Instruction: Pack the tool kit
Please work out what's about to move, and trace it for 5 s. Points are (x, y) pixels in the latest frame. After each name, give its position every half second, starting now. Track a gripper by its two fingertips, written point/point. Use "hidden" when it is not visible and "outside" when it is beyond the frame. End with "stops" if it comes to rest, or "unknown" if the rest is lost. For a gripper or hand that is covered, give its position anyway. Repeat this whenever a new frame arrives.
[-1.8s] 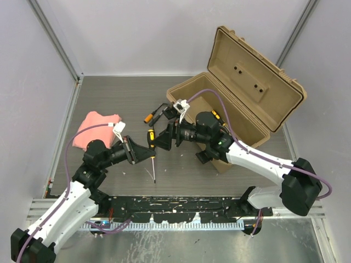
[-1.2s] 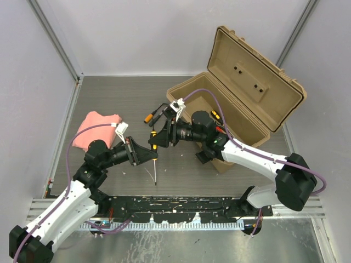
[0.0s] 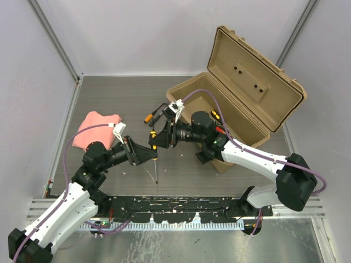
yellow and black screwdriver: (155, 153) (157, 153) (168, 128) hidden hidden hidden (217, 119) (215, 124) (215, 123) (216, 122) (218, 121)
robot's left gripper: (154, 151)/(156, 152) (153, 152)/(157, 155) (141, 150)/(151, 155) (119, 148)/(136, 149) (114, 148)/(133, 150) (111, 148)/(130, 151) (113, 150)/(132, 152) (113, 150)/(132, 152) (114, 150)/(133, 153) (114, 150)/(133, 153) (110, 150)/(129, 152)
robot's right gripper: (149, 142)/(152, 140) (151, 142)/(154, 139) (161, 119)/(166, 115) (185, 105)/(192, 101) (192, 100)/(200, 96) (198, 93)/(205, 89) (209, 109)/(216, 106) (207, 117)/(212, 114) (206, 115)/(211, 111) (205, 113)/(211, 110) (204, 103)/(214, 99)

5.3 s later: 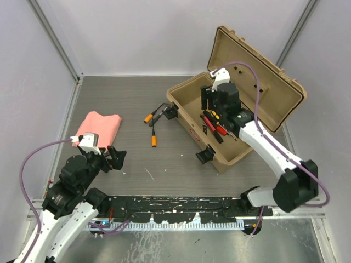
orange-handled screwdriver: (154, 136) (154, 136) (154, 136) (154, 136) (154, 136) (154, 136) (153, 136) (152, 137) hidden (144, 134) (142, 133)
robot's left gripper: (106, 148)/(125, 150) (107, 149)/(127, 151) (120, 150)/(138, 149) (138, 143)/(156, 140) (145, 142)/(159, 140) (147, 144)/(159, 143) (150, 143)/(157, 143) (151, 143)/(154, 143) (146, 144)/(149, 144) (143, 147)/(146, 147) (143, 145)/(145, 146)
robot's right gripper: (202, 98)/(217, 95) (201, 98)/(220, 95) (197, 104)/(214, 100) (193, 112)/(208, 107) (203, 111)/(220, 107) (203, 113)/(220, 110) (202, 115)/(219, 112) (202, 115)/(219, 112) (201, 116)/(218, 113) (199, 117)/(215, 112) (194, 120)/(208, 114)

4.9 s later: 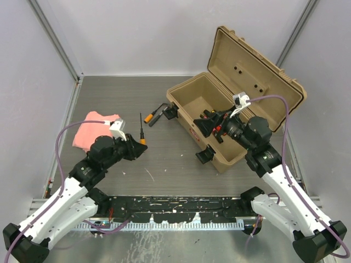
orange-handled screwdriver: (142, 133) (146, 135) (150, 136) (152, 136) (152, 136) (152, 136) (162, 130) (178, 122) (197, 117) hidden hidden
robot's left gripper: (143, 145)/(145, 146) (153, 146)/(154, 146) (154, 146)/(155, 146) (156, 145)/(157, 146) (156, 147)/(157, 147) (154, 146)/(155, 147) (145, 145)/(154, 147) (120, 146)/(136, 144) (107, 147)/(128, 145) stops
robot's right gripper: (195, 120)/(209, 113) (190, 122)/(197, 114) (164, 124)/(164, 118) (145, 140)/(150, 134) (145, 136)/(148, 133) (146, 134)/(147, 133) (156, 130)/(158, 129) (175, 120)/(178, 119) (193, 109)/(196, 108) (211, 112)/(214, 111) (219, 117)/(222, 116)

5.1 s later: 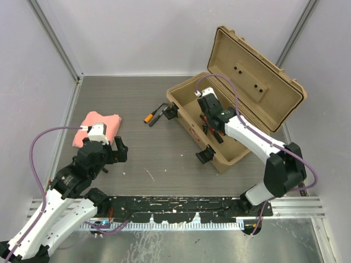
robot's left gripper: (106, 148)/(127, 147) (107, 148)/(127, 148) (107, 149)/(128, 148) (109, 149)/(129, 149) (113, 151)/(133, 151) (121, 152)/(140, 153) (123, 136)/(142, 134) (135, 112)/(148, 111) (142, 120)/(151, 120) (144, 117)/(151, 117) (144, 121)/(151, 121)
robot's right gripper: (219, 120)/(221, 119) (217, 123)/(220, 122) (214, 123)/(219, 120) (211, 117)/(220, 113) (202, 113)/(216, 110) (200, 118)/(214, 111) (202, 118)/(217, 109) (204, 119)/(220, 110) (210, 122)/(226, 114) (209, 123)/(225, 115) (207, 123)/(222, 116)

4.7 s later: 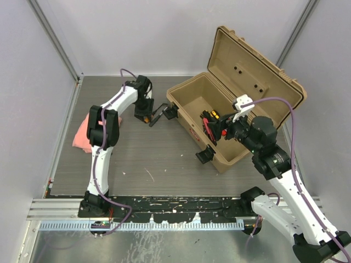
orange-handled screwdriver: (152, 114) (152, 114) (150, 114) (145, 117) (141, 120) (138, 126) (139, 133) (141, 136) (142, 139) (141, 141) (140, 142)
robot's left gripper: (144, 120)/(150, 121) (144, 121)/(151, 121) (146, 123)/(149, 123) (142, 136)/(145, 135) (140, 138)/(143, 137) (139, 139)/(141, 138) (140, 151)/(142, 150) (145, 153)/(146, 153) (146, 156)/(147, 156) stops
robot's right gripper: (208, 123)/(224, 115) (207, 123)/(222, 117) (206, 123)/(222, 117) (203, 123)/(217, 118) (196, 123)/(208, 120) (183, 124)/(192, 122) (166, 135)/(174, 131) (152, 142)/(160, 137) (144, 145)/(150, 142) (140, 147)/(142, 146) (139, 147)/(140, 147)

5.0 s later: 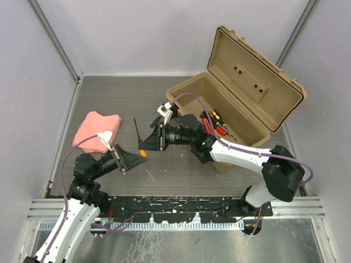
orange-handled screwdriver: (140, 142) (140, 142) hidden hidden hidden hidden hidden hidden (209, 127) stops
robot's left gripper: (146, 157)/(146, 158) (146, 158)/(146, 159) (142, 157)/(146, 158) (138, 159)/(145, 159) (134, 152)/(144, 151) (134, 156)/(145, 156) (131, 159)/(143, 158) (129, 159)/(142, 157) (129, 156)/(143, 153) (132, 144)/(147, 140) (143, 129)/(155, 128)
robot's right gripper: (139, 148)/(140, 147) (137, 146)/(139, 145) (146, 138)/(149, 136) (192, 109)/(196, 108) (216, 113)/(220, 112) (214, 121)/(217, 120) (215, 126)/(218, 125) (207, 124)/(219, 119) (202, 115)/(215, 111) (197, 121)/(210, 115) (202, 122)/(216, 115)

